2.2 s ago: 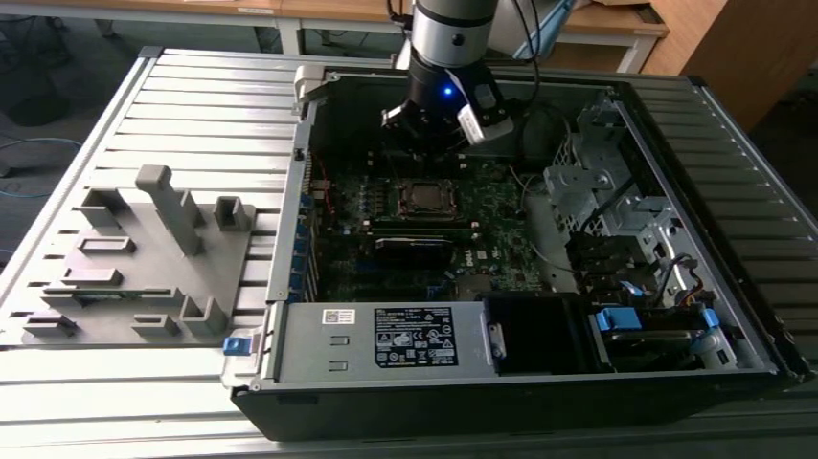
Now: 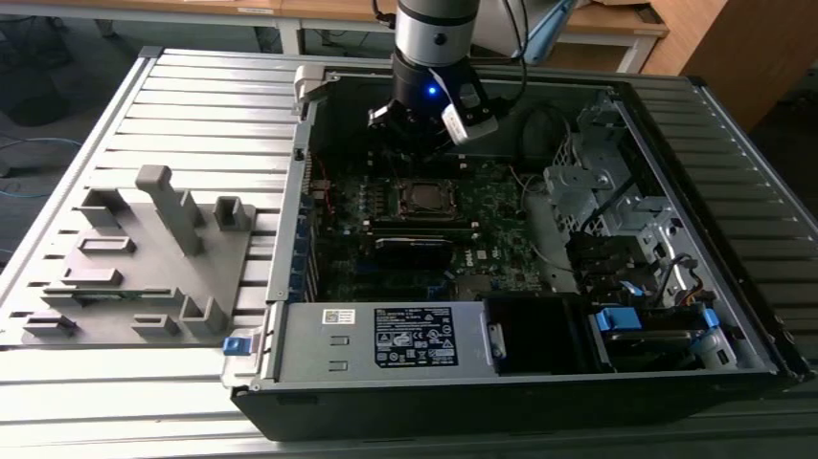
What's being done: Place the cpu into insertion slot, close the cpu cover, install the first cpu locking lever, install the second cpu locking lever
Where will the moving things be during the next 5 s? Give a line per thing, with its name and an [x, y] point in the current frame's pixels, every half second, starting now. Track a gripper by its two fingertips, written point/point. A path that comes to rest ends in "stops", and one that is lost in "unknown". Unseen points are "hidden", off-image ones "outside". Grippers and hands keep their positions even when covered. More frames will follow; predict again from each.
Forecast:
gripper: [418, 174]/[418, 174] [418, 174]/[418, 174] [415, 174]/[415, 174] [409, 174]/[409, 174] [409, 172]/[409, 172] [409, 170]/[409, 170] [401, 171]/[401, 171] [394, 171]/[393, 171] [390, 171]/[390, 171] [387, 166]/[387, 166] [384, 160]/[384, 160]

